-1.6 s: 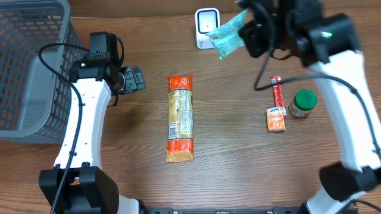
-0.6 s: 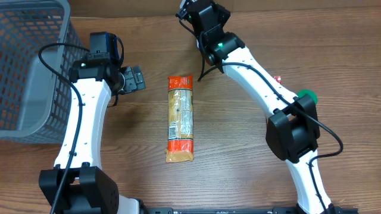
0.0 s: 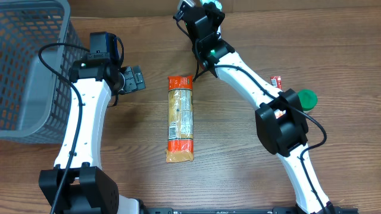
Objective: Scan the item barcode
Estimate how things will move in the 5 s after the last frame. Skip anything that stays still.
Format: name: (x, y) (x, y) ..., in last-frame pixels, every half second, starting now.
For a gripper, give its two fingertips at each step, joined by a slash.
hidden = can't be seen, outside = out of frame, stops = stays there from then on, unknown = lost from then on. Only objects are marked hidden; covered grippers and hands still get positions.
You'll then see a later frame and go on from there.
teal packet: (211, 8) (210, 13) (209, 17) (209, 19) (210, 13) hidden (253, 106) (250, 114) (250, 115) (253, 115) (257, 115)
robot's right gripper: (212, 6)/(213, 6) (211, 12)/(211, 11) (208, 23)/(208, 22) (209, 24)/(209, 24) (231, 17)/(232, 17) (260, 75)/(261, 75) (261, 105)/(261, 105) (260, 101)/(269, 97) (237, 98)/(242, 98) (236, 114)/(241, 114) (241, 115)/(244, 115)

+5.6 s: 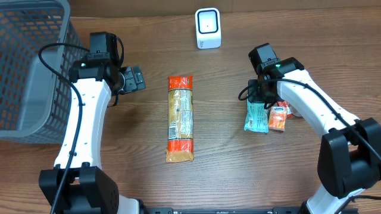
robot's left gripper: (109, 91)/(138, 82) (109, 91)/(138, 82) (109, 91)/(138, 82) (109, 91)/(138, 82) (109, 91)/(138, 82) (109, 91)/(138, 82) (109, 91)/(138, 82) (109, 91)/(138, 82) (109, 89)/(138, 80) (127, 83)/(136, 79) (160, 101)/(160, 100)
robot's right gripper: (260, 97)/(261, 97) (261, 102)/(262, 102) (260, 105)/(264, 105) (254, 112)/(265, 112) (251, 118)/(265, 118) (240, 105)/(254, 105) (207, 114)/(222, 112) (182, 127)/(200, 122) (184, 127)/(205, 122) (200, 108)/(226, 109) (213, 104)/(239, 107)

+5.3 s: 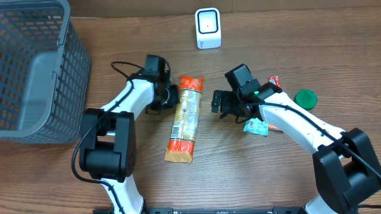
spaghetti pack with orange ends: (186, 119) (198, 124) (198, 124) (202, 126) (202, 126) (205, 128) (206, 128) (208, 130) (210, 132) (212, 133) (214, 133)
robot's left gripper: (176, 103)/(176, 103) (188, 106)/(188, 106) (177, 123)/(178, 123) (182, 137)/(182, 137) (183, 128)/(183, 128) (189, 138)/(189, 138) (183, 125)/(183, 125) (175, 120)/(176, 120) (176, 116)/(176, 116) (171, 113)/(173, 113) (166, 113)/(174, 111)
robot's right gripper: (213, 106)/(240, 109) (218, 105)/(243, 111) (215, 106)/(239, 114) (215, 106)/(239, 114) (203, 116)/(228, 123) (201, 119)/(226, 125) (202, 119)/(225, 126) (201, 120)/(222, 126) (204, 121)/(220, 126) (208, 127)/(222, 125) (206, 132)/(224, 126)

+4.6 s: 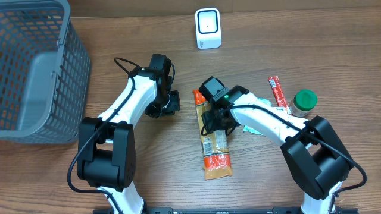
spaghetti pack with orange ends: (213, 134) (215, 133) (217, 132) (217, 130) (218, 131) (219, 127) (219, 126) (219, 126) (218, 125) (218, 121) (216, 106)
robot's left gripper: (170, 113)/(172, 113) (166, 113)/(175, 111) (165, 113)/(175, 111) (164, 112)/(177, 110) (160, 112)/(180, 108) (160, 109)/(181, 105) (156, 108)/(178, 104) (155, 109)/(178, 104) (152, 109)/(177, 104) (118, 97)/(146, 89) (101, 99)/(128, 89)
robot's right gripper: (209, 129)/(226, 123) (205, 131)/(224, 126) (212, 131)/(229, 125) (214, 123)/(233, 114) (208, 126)/(227, 120) (213, 122)/(221, 116) (208, 125)/(224, 111) (209, 125)/(221, 114) (212, 118)/(214, 117) (210, 113)/(212, 111) (209, 113)/(211, 111)

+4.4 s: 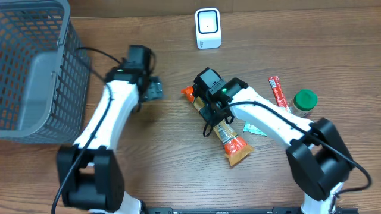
spaghetti pack with orange ends: (218, 124) (216, 109) (215, 95) (215, 76) (216, 42) (203, 14) (192, 4) (189, 8) (186, 12) stops
robot's left gripper: (125, 99)/(153, 92) (103, 98)/(130, 89) stops
robot's right gripper: (211, 116)/(213, 114) (209, 112)/(212, 111) (204, 105)/(207, 103) (214, 63)/(217, 61) (210, 36)/(211, 33) (195, 7)/(196, 4) (186, 1)/outside (182, 11)/(182, 9) (182, 12)/(182, 10) (184, 14)/(184, 11) (185, 10)/(185, 8)

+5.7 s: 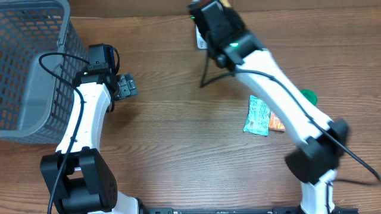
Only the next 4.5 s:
spaghetti pack with orange ends: (219, 11) (245, 92) (240, 105) (238, 113) stops
robot's right gripper: (225, 21)/(228, 18) (245, 82)/(248, 82) (239, 101)/(244, 101) (233, 103)/(250, 102) (234, 108)/(255, 107) (228, 106)/(256, 105) (228, 106)/(256, 105) (228, 106)/(255, 105) (220, 96)/(250, 92) (268, 85)/(306, 81)

